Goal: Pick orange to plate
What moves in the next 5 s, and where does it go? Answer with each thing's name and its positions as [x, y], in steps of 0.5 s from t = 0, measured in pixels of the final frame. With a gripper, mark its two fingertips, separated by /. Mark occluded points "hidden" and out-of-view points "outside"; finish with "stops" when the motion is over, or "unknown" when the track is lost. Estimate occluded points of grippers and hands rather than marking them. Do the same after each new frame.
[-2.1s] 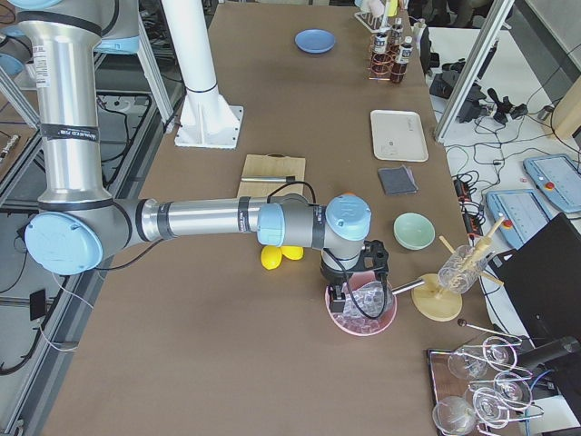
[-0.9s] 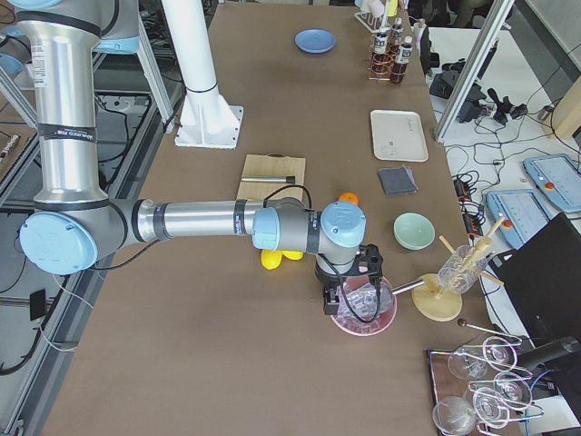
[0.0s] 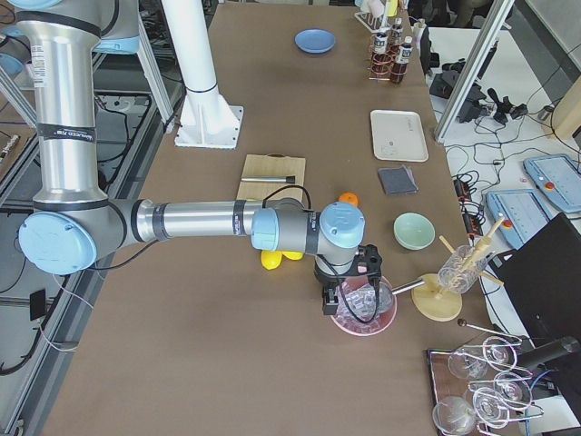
blue plate: [315, 41] [315, 41] [315, 41] [315, 41] [315, 41] [315, 41] [317, 41] [323, 39] [330, 38] [332, 56] [328, 99]
robot's left gripper: outside outside outside [327, 10]/[322, 15] [320, 24]/[315, 30] [318, 28]/[314, 33] [316, 33]/[314, 35] [318, 34]/[318, 35] [327, 32]/[327, 32] [331, 44]/[331, 44] [324, 89]/[324, 89]

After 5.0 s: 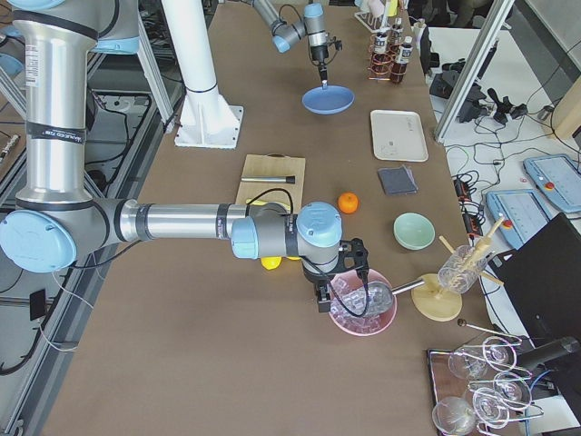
blue plate: [328, 99] [328, 114] [328, 129] stops
orange: [348, 203] [348, 203] [348, 203] [348, 203] [348, 203] [348, 203] [348, 203] [348, 203] [347, 197] [345, 172] [335, 128]
robot's left gripper: [324, 89]/[324, 89] [320, 115]/[321, 115] [323, 108]/[323, 110] [329, 68]/[330, 71] [338, 25]/[336, 29] [336, 2]/[332, 8] [331, 2]/[327, 8] stops
robot's right gripper: [318, 273]/[323, 305] [318, 273]/[323, 306] [323, 267]/[329, 298] [348, 219]/[353, 245] [353, 172]/[353, 192] [354, 170]/[353, 188] [356, 187]/[357, 206] [352, 191]/[353, 210] [351, 195]/[351, 212] [349, 167]/[347, 180] [339, 125]/[334, 136]

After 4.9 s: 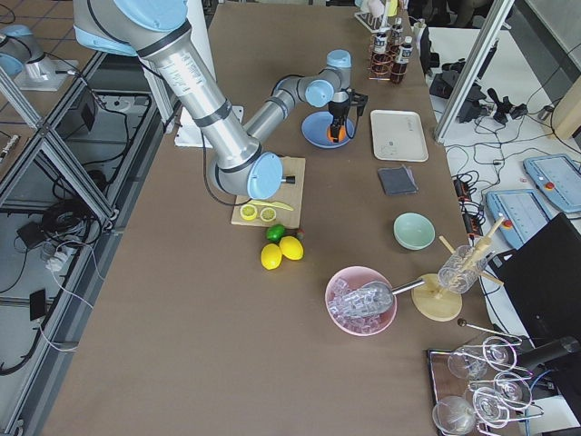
orange: [336, 133] [332, 124] [327, 125] stops
robot's right gripper: [341, 132]/[336, 144] [338, 122]/[332, 132] [330, 123]/[325, 133] [332, 123]/[326, 135] [351, 119]/[346, 133] [351, 153]/[351, 171] [343, 215]/[349, 239] [326, 278]/[335, 309] [317, 294]/[324, 327] stops

